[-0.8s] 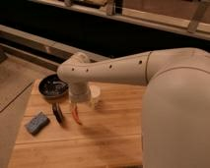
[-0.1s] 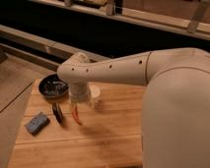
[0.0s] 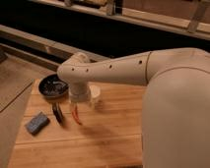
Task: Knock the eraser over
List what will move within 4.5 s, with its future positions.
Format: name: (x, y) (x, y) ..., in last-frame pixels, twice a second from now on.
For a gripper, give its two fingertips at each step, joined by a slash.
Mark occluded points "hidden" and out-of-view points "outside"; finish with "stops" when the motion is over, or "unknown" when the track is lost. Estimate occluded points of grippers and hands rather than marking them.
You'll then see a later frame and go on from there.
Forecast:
black eraser: (58, 113) (58, 113) (58, 113) (58, 113) (58, 113) (58, 113) (58, 113) (55, 114) (51, 125) (49, 135)
robot's right gripper: (73, 110)/(93, 108) (73, 110)/(93, 108) (73, 110)/(93, 108) (72, 108)/(93, 106) (70, 104)/(90, 100) (67, 109)/(87, 105) (64, 109)/(83, 105) (56, 107)/(75, 101) (41, 110)/(61, 102) (45, 108)/(65, 100)

